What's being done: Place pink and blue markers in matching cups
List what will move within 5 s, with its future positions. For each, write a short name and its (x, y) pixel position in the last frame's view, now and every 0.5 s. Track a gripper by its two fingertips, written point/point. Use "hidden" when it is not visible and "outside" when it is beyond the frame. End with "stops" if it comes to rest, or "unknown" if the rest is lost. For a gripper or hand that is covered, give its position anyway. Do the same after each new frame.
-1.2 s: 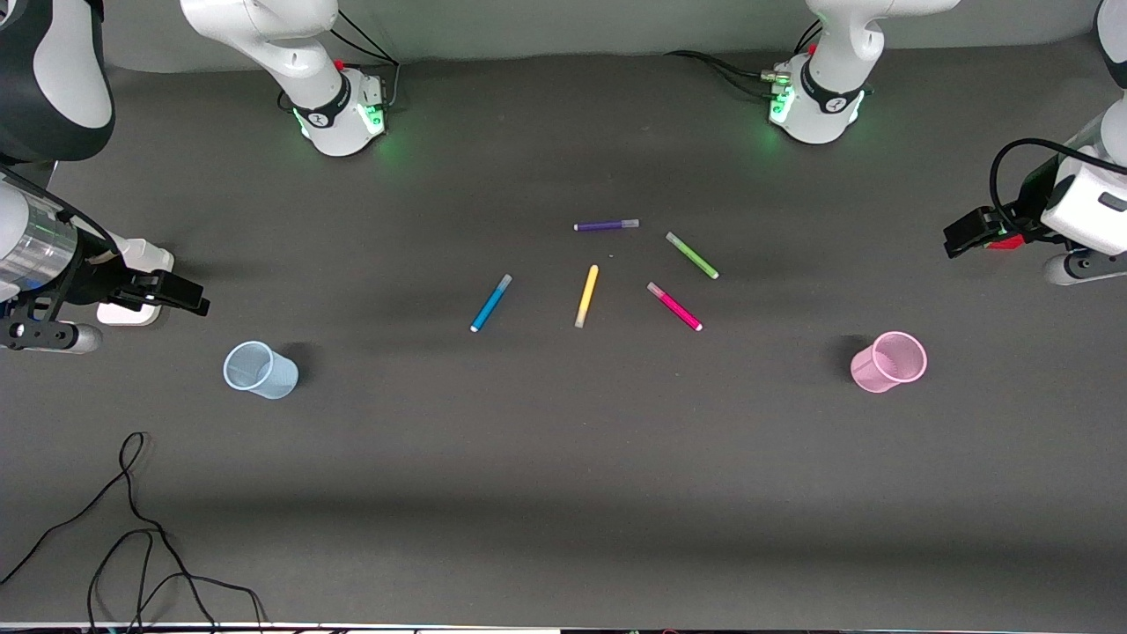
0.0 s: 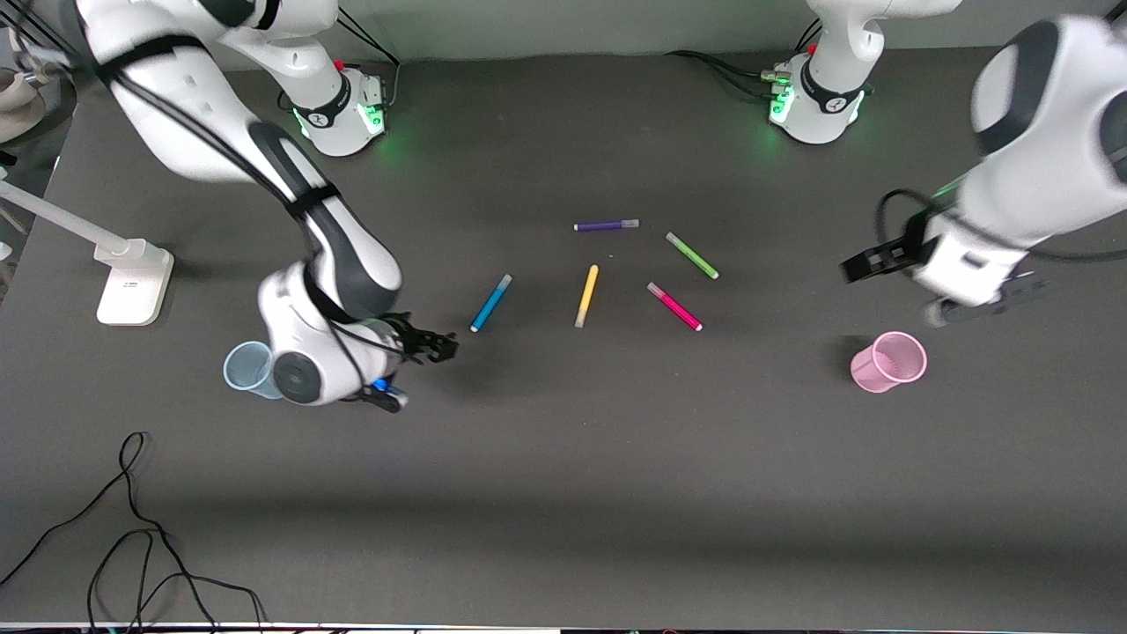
blue marker: (491, 303) (491, 303) (490, 303) (486, 302) (410, 317) (295, 342) (249, 364) (243, 368) (250, 371) (261, 372) (261, 372)
pink marker: (674, 306) hidden hidden hidden hidden hidden (896, 329) (900, 339) (895, 351) stops
robot's left gripper: (851, 276)/(911, 258) (727, 308)/(776, 282) (645, 320)/(679, 289) (645, 304)/(671, 278) (652, 298)/(659, 290) (693, 304)/(699, 298) (874, 314)/(880, 307) (890, 334)/(893, 326) (899, 335)/(901, 327) (905, 350)/(910, 324) (930, 344)/(972, 316)
robot's right gripper: (409, 317)/(450, 336) (447, 320)/(480, 342) (463, 318)/(484, 333) (470, 322)/(477, 327) (399, 333)/(406, 338) (268, 363)/(278, 366) (225, 380)/(235, 380) (214, 384)/(224, 384) (208, 384)/(236, 383) (181, 376)/(236, 374) (121, 327)/(183, 324)

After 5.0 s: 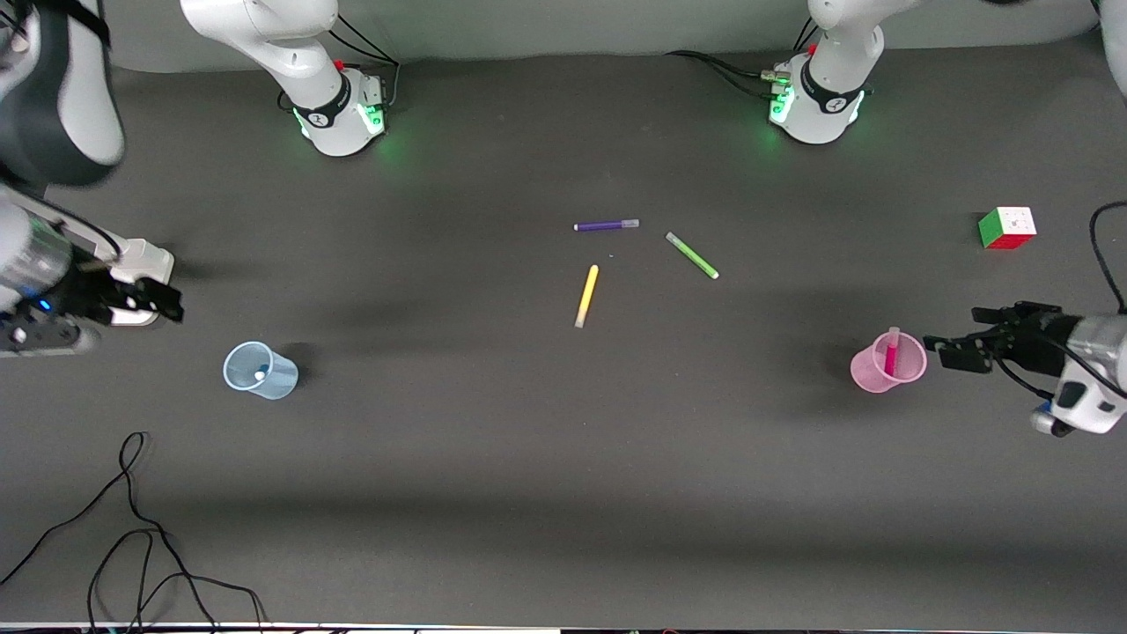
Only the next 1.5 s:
robot's left gripper: (929, 341)/(973, 315) (945, 285)/(1007, 262) (950, 244)/(1019, 231) (969, 246)/(1042, 239)
robot's right gripper: (116, 320)/(179, 317) (81, 257)/(154, 252) (102, 264)/(169, 257) (105, 267)/(172, 261)

